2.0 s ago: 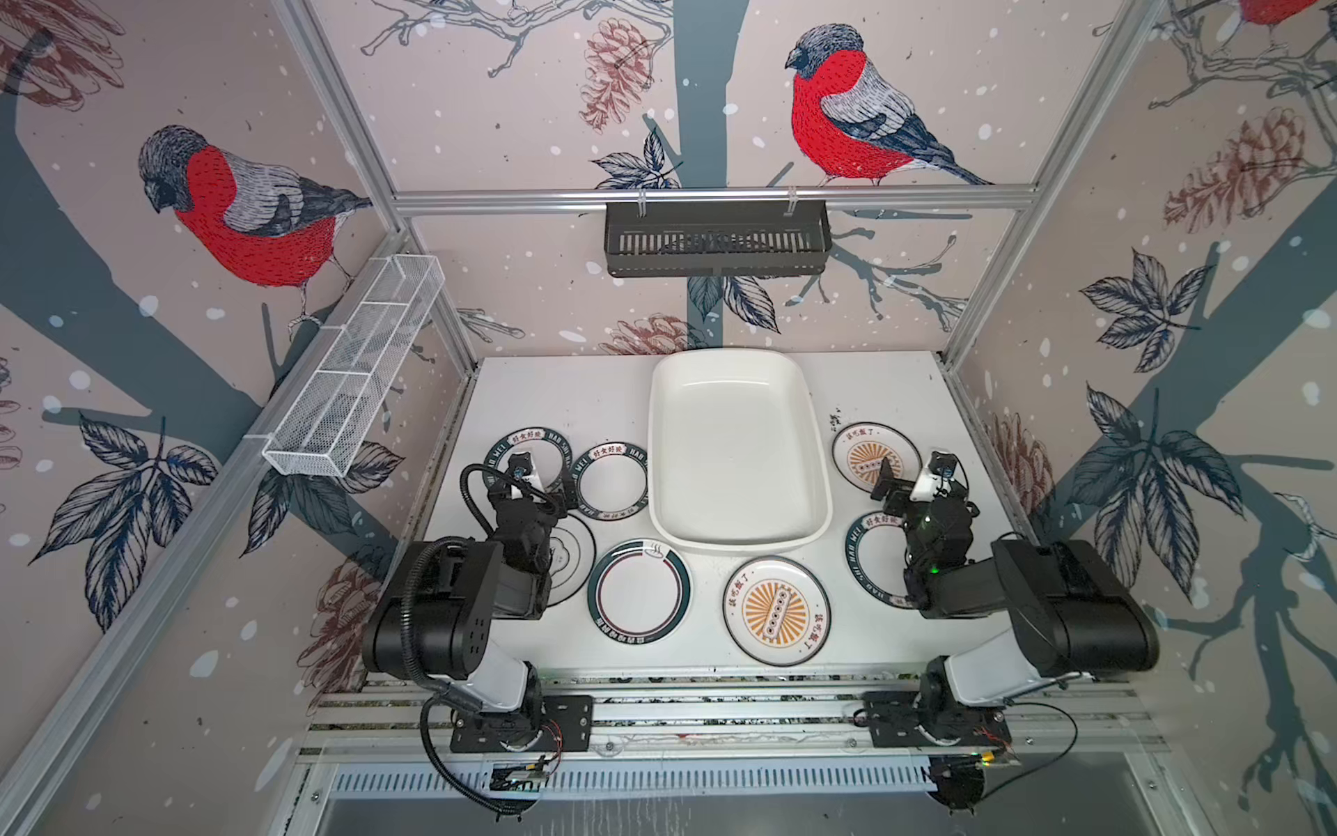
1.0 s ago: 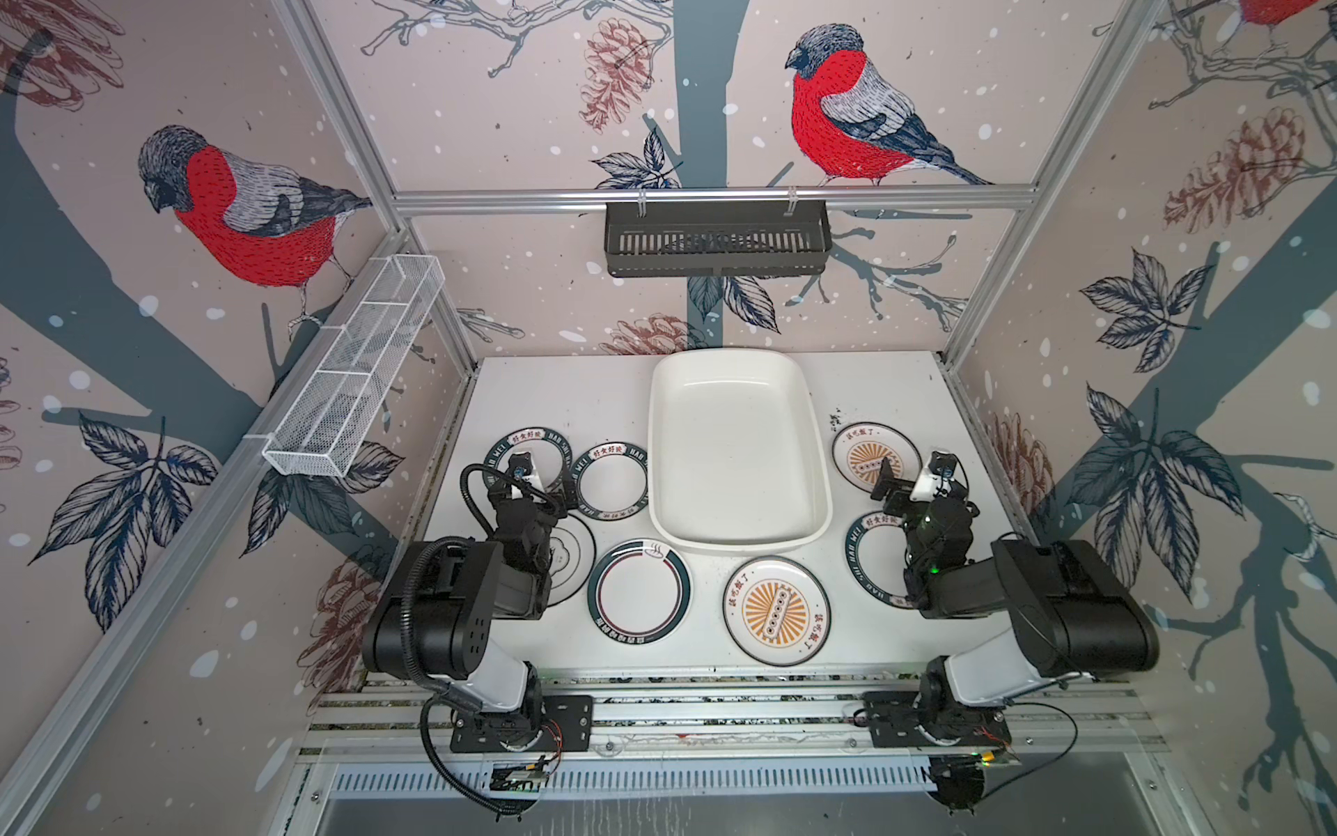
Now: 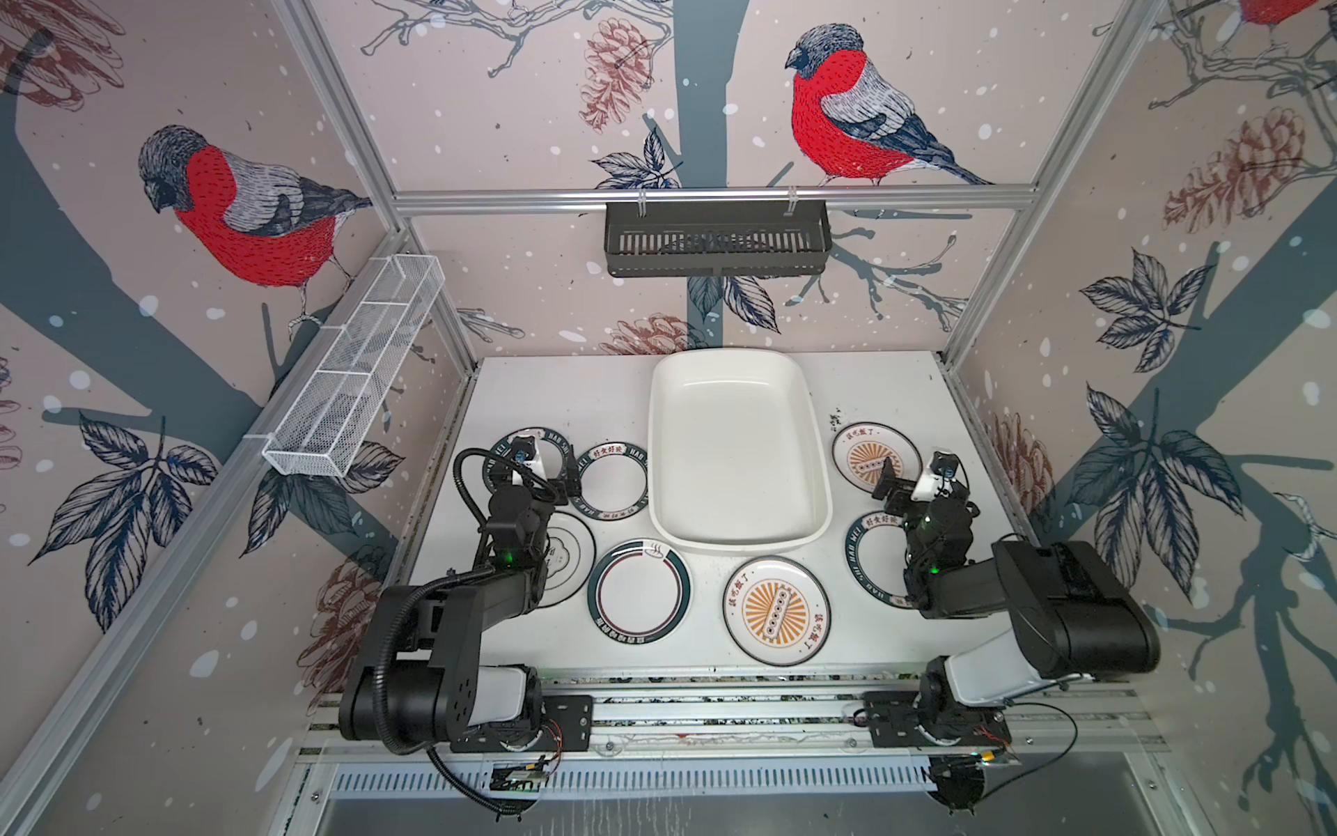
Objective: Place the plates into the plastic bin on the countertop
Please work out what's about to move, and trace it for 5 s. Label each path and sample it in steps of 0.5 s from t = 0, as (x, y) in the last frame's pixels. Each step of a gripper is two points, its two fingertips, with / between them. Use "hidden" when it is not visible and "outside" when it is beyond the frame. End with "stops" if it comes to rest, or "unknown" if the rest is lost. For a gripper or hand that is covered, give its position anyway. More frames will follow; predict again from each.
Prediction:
small orange sunburst plate: (875, 458) (875, 458) (875, 458) (875, 458) (875, 458) (875, 458) (875, 458) (875, 458) (874, 452) (877, 440) (867, 426)
left gripper: (508, 458)/(572, 454) (527, 430)/(578, 428) (591, 446)/(618, 446) (607, 454)/(627, 456) (610, 454)/(629, 457) (614, 454)/(631, 458) (616, 456)/(633, 462) (616, 460)/(633, 466) (616, 458)/(633, 465) stops
right gripper: (888, 458)/(955, 462) (919, 422)/(972, 427) (908, 449)/(931, 434) (911, 471)/(920, 456) (912, 473)/(914, 460) (913, 474)/(909, 464) (909, 474)/(905, 464) (907, 479)/(905, 470) (906, 475)/(904, 469) (910, 463)/(908, 457) (902, 447)/(900, 441)

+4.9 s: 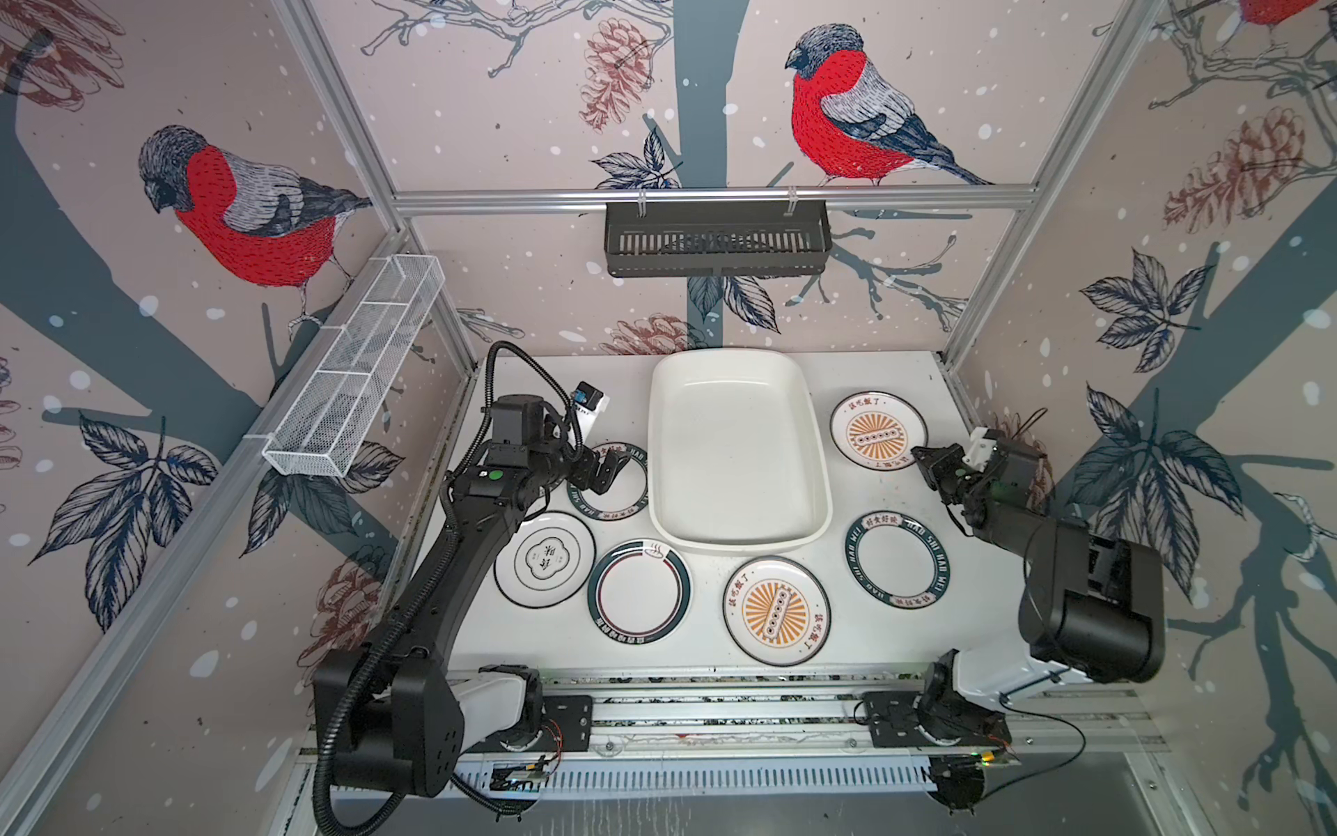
small orange sunburst plate: (879, 431) (818, 407) (756, 401) (714, 410) stops
right gripper: (913, 454)/(911, 447) (856, 421)/(854, 416) (793, 409)/(791, 405) (750, 416)/(748, 412) (747, 419)/(745, 413) (744, 422)/(743, 415) (743, 421)/(743, 411) (745, 411)/(745, 399) (774, 408)/(773, 395) (873, 473)/(878, 455) (941, 541)/(939, 525)

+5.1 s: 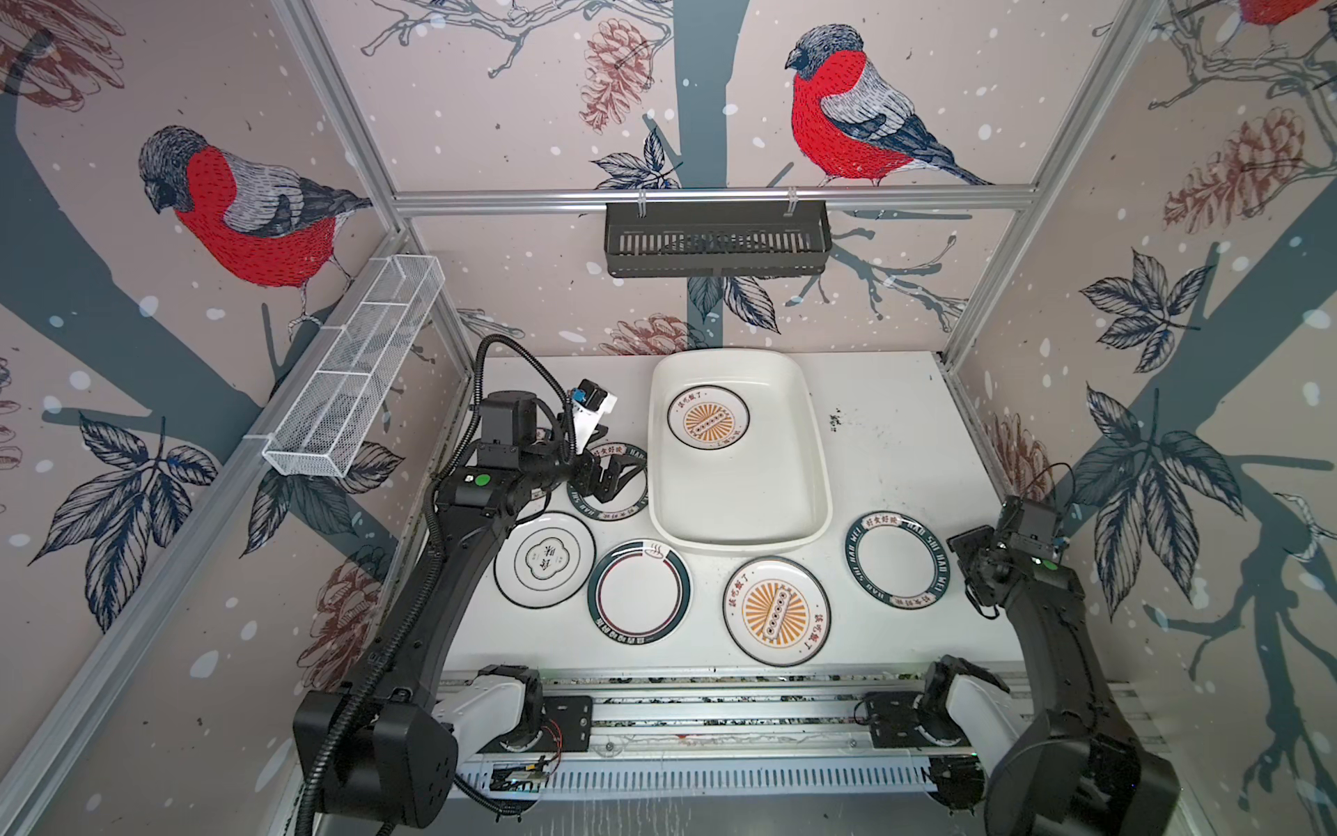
green-rimmed white plate: (898, 558) (898, 558) (890, 553) (879, 541) (877, 537) (877, 535) (887, 530) (892, 527) (901, 519) (903, 497) (900, 464)
right gripper: (953, 554)/(948, 539) (940, 576)/(936, 560) (928, 576)/(924, 561) (915, 566)/(913, 554) (913, 562)/(911, 552) (913, 562)/(911, 556) (916, 566)/(916, 560) (923, 564)/(923, 558) (928, 555)/(929, 551) (930, 531)/(932, 527) (930, 497)/(932, 493)

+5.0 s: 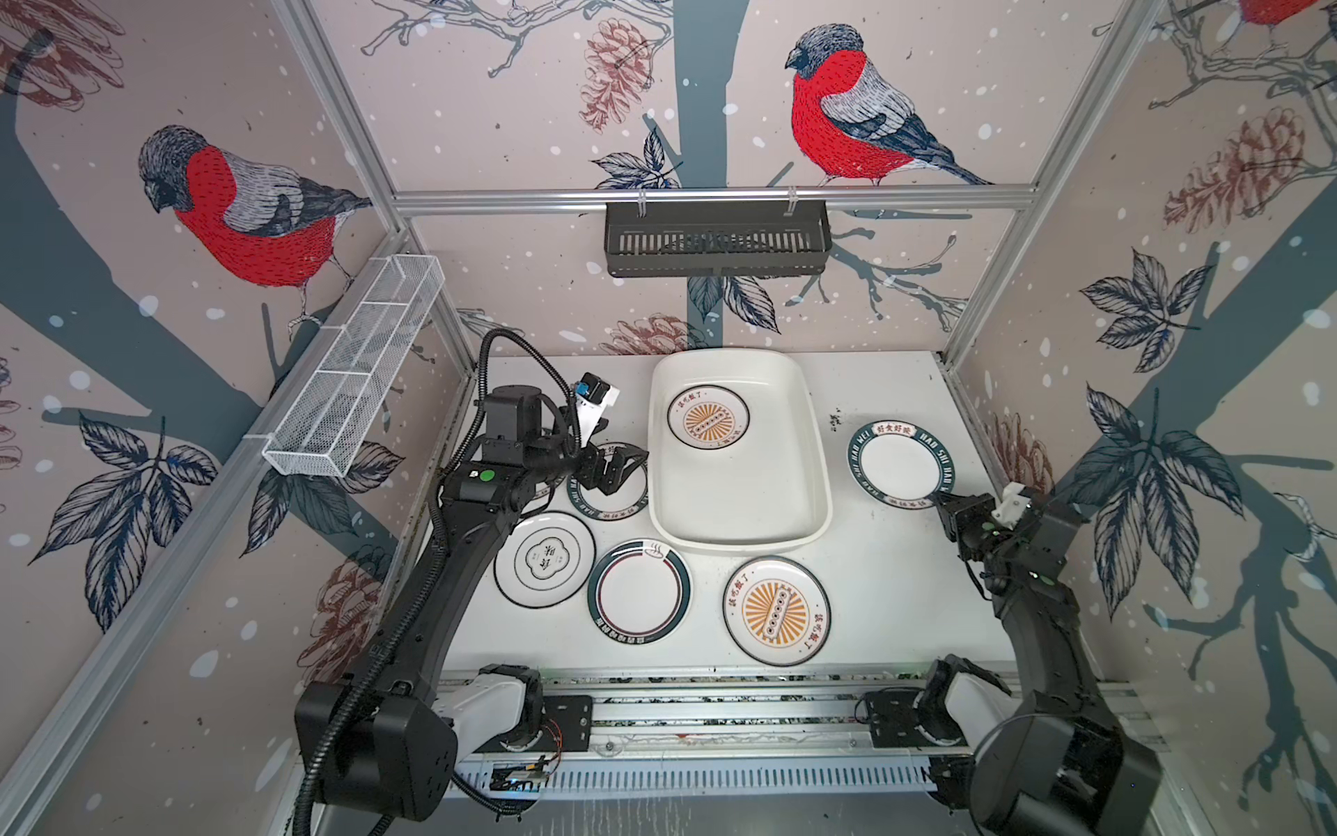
green-rimmed white plate: (900, 464) (836, 412) (758, 391) (723, 399) (709, 404) stops
right gripper: (930, 497)/(932, 493) (871, 439)/(873, 435) (796, 410)/(796, 405) (757, 411)/(757, 407) (742, 415)/(742, 411) (739, 419)/(739, 413) (739, 418)/(741, 410) (738, 416)/(742, 405) (741, 413)/(747, 398) (759, 412)/(769, 395) (820, 476)/(818, 463)

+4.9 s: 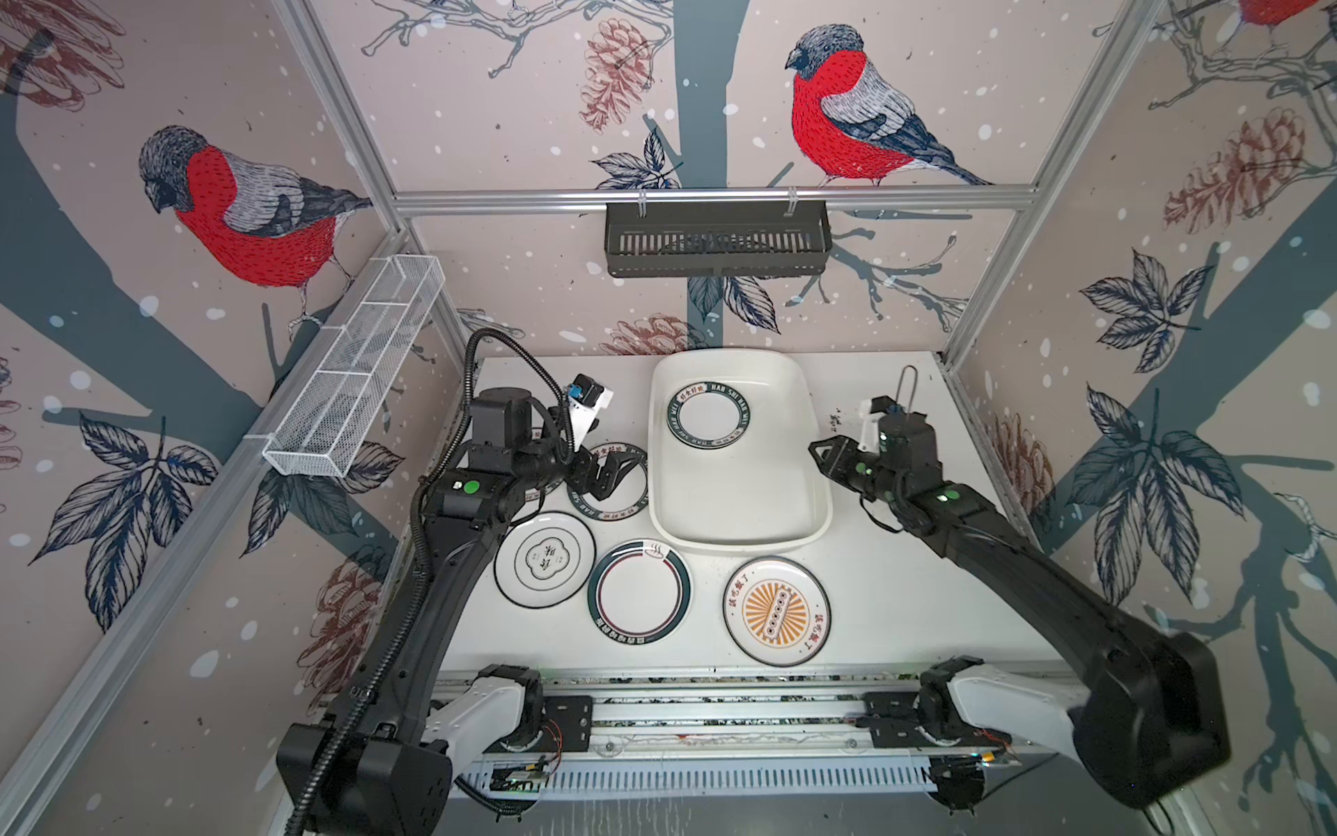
left gripper: (629, 449)/(648, 456) (629, 449)/(648, 456) (629, 449)/(648, 456) (629, 449)/(648, 456) (629, 449)/(648, 456) (630, 448)/(648, 456) (631, 447)/(648, 455) (631, 446)/(648, 453) (631, 442)/(648, 451) (630, 437)/(645, 443) (624, 427)/(640, 430)
right gripper: (813, 456)/(810, 443) (852, 558)/(848, 543) (840, 596)/(836, 583) (826, 610)/(823, 600) (821, 609)/(818, 601) (820, 607)/(817, 601) (819, 605)/(817, 599) (819, 602)/(818, 598) stops

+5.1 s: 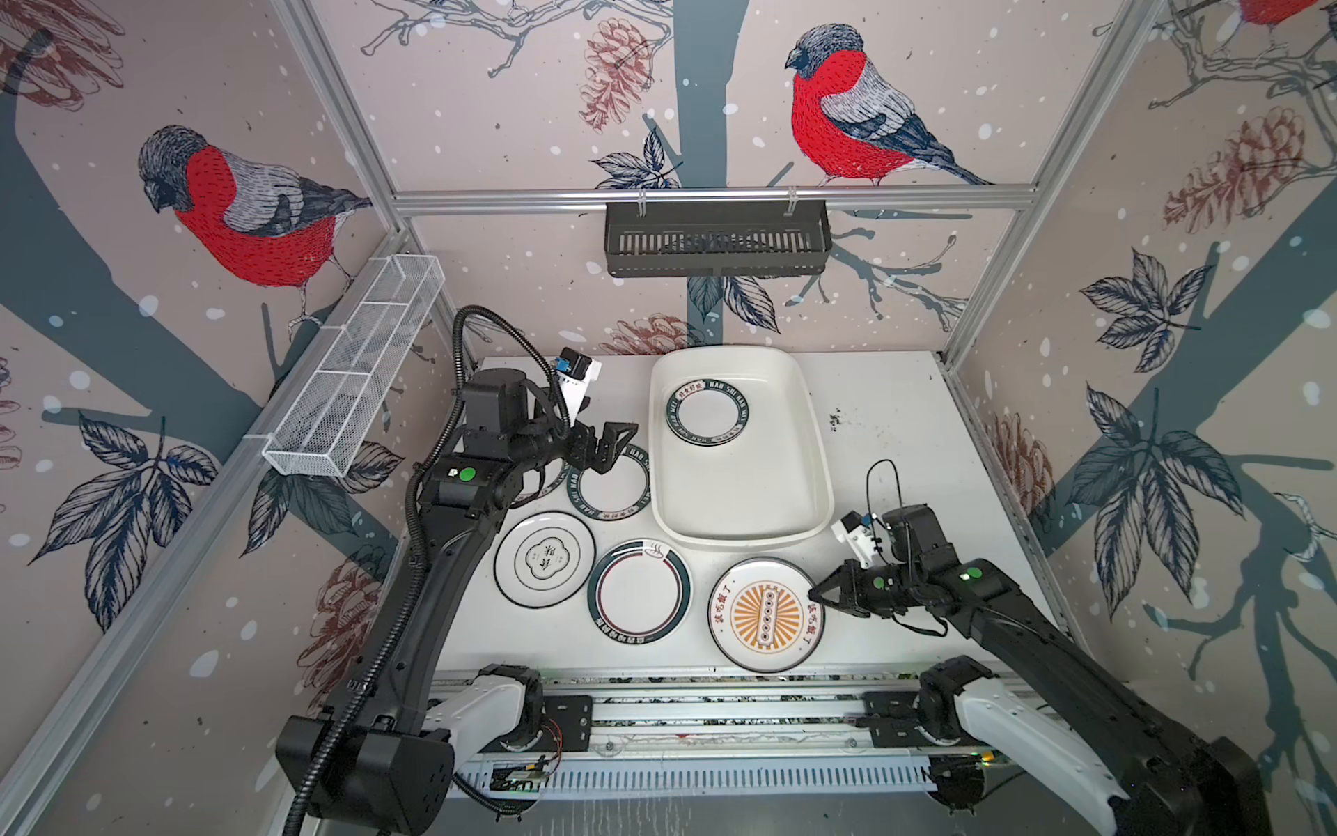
large orange sunburst plate: (767, 614) (752, 583) (720, 485) (712, 420) (710, 389) (712, 394) (711, 398) stops
right gripper: (808, 598)/(808, 594) (796, 562)/(796, 558) (764, 471)/(764, 467) (750, 416)/(750, 412) (744, 391)/(744, 387) (746, 396)/(746, 390) (744, 400)/(745, 393) (742, 402)/(744, 396) (744, 402)/(747, 394) (748, 398)/(753, 389) (752, 395)/(760, 383)

